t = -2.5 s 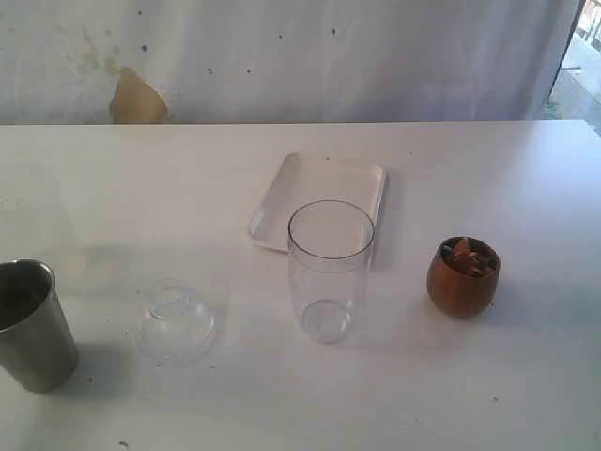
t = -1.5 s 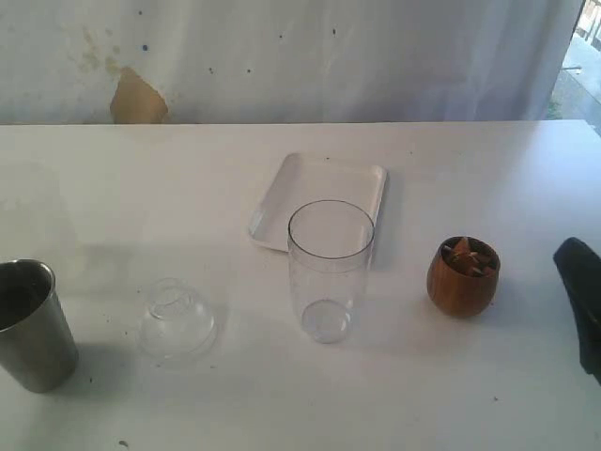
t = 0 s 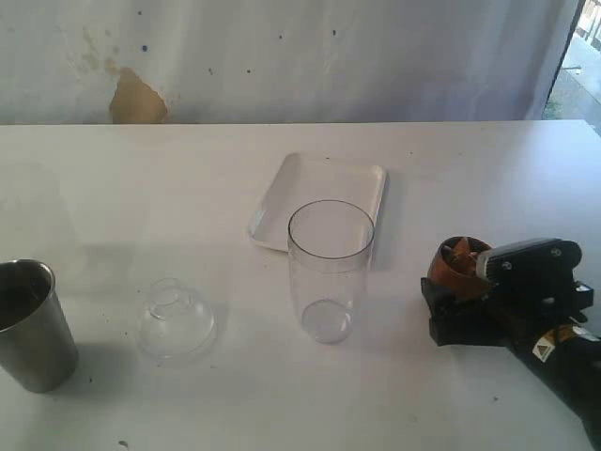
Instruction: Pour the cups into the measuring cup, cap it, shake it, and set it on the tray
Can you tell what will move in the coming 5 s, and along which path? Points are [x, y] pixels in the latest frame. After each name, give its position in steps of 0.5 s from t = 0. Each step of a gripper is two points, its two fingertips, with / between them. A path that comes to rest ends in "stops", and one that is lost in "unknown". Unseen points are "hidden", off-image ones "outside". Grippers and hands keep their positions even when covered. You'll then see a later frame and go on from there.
wooden cup: [462, 276] [462, 276] [463, 276] [463, 269] [446, 226] [410, 119] [388, 129] [369, 140] [357, 145] [355, 147] [349, 154]
brown pieces: [466, 258] [466, 258] [466, 258] [466, 252] [448, 209] [407, 103] [376, 121] [355, 138] [343, 150] [341, 156] [338, 165]
robot's right gripper: [426, 284]/[505, 262] [418, 282]/[494, 265] [418, 279]/[494, 264] [424, 262]/[480, 257] [410, 211]/[467, 202] [364, 125]/[420, 85] [354, 151]/[395, 96] [332, 174]/[345, 102] [341, 173]/[335, 102] [329, 165]/[322, 93] [335, 180]/[321, 113]

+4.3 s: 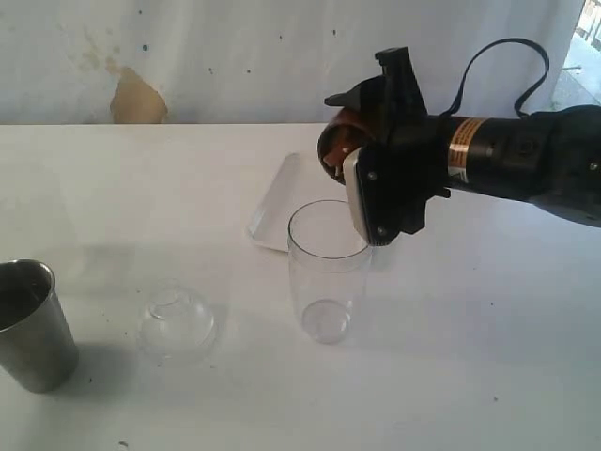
wooden cup: [357, 144] [352, 151] [346, 155] [340, 154] [337, 156] [338, 157] [340, 152] [339, 149] [323, 132] [353, 56] [377, 51]
brown pieces: [343, 153] [339, 161] [337, 169] [333, 176] [327, 231] [325, 305] stops
robot's right gripper: [341, 171]/[330, 101] [330, 171]/[323, 99] [335, 176]/[316, 113] [333, 170]/[306, 112] [329, 168]/[295, 118] [332, 169]/[298, 120] [333, 167]/[300, 116] [339, 159]/[296, 125] [292, 159]/[290, 82] [294, 60]/outside [331, 64]/[391, 34]

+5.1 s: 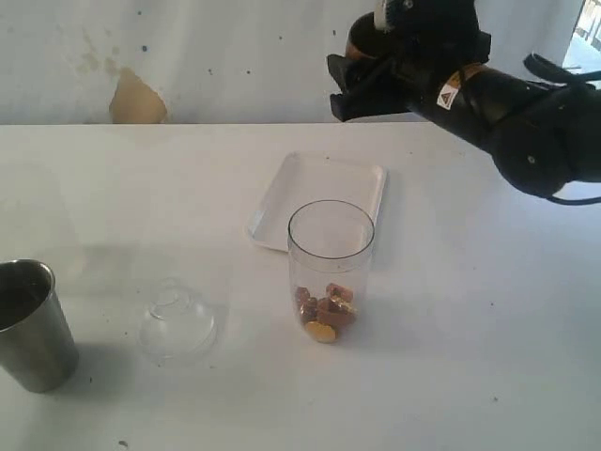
wooden cup: [380, 54] [397, 77] [396, 106] [370, 144] [363, 161] [359, 167] [383, 172] [411, 179] [421, 188] stops
robot's right gripper: [331, 64]/[390, 39] [357, 81]/[412, 66] [340, 110]/[385, 96] [326, 148]/[367, 133] [325, 164]/[365, 147] [320, 170]/[359, 153] [327, 187]/[365, 170] [387, 179]/[429, 169] [389, 179]/[439, 170] [398, 138]/[452, 129] [438, 16]/[457, 12]

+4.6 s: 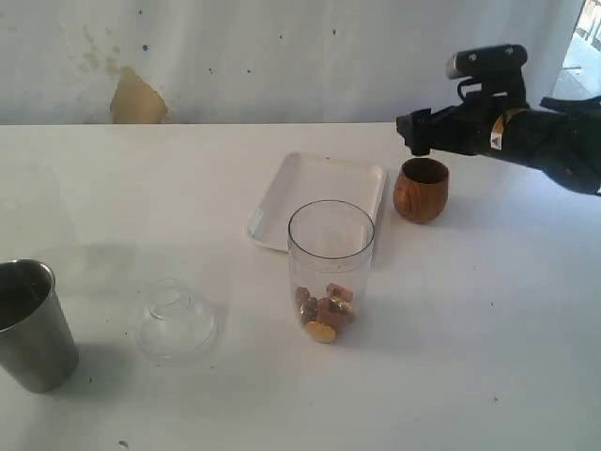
robot's right gripper: [400, 121]/[456, 110] outside outside outside outside outside outside outside stops

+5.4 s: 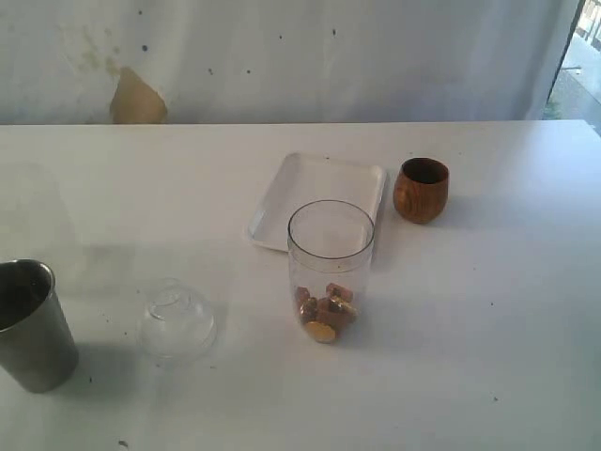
steel cup: [29, 325] [29, 325] [29, 325] [31, 324] [32, 324] [33, 323] [33, 323] [37, 315] stops
robot's left gripper: outside outside/[12, 280] outside/[36, 304] outside/[47, 316] outside/[55, 328] outside/[62, 332] outside/[75, 340] [9, 311]/[88, 322] [10, 300]/[88, 311] [16, 292]/[93, 305] [14, 307]/[91, 320]

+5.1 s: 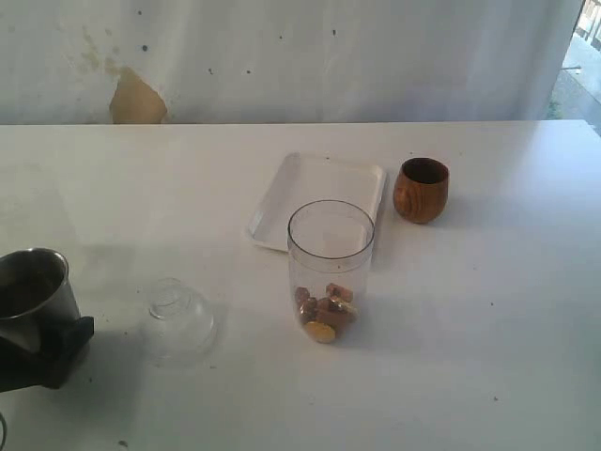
steel cup: [39, 312] [39, 312] [45, 302] [56, 284] [68, 265] [126, 210] [184, 154] [260, 141] [284, 139] [289, 137] [294, 135]
robot's left gripper: [13, 308]/[90, 321] [13, 297]/[91, 311] [25, 299]/[82, 309] [47, 301]/[99, 319] [68, 253]/[117, 269] [103, 201]/[145, 214] [181, 140]/[224, 164] [268, 119]/[309, 160] [279, 118]/[311, 174] [277, 109]/[312, 164] [291, 115]/[323, 171]

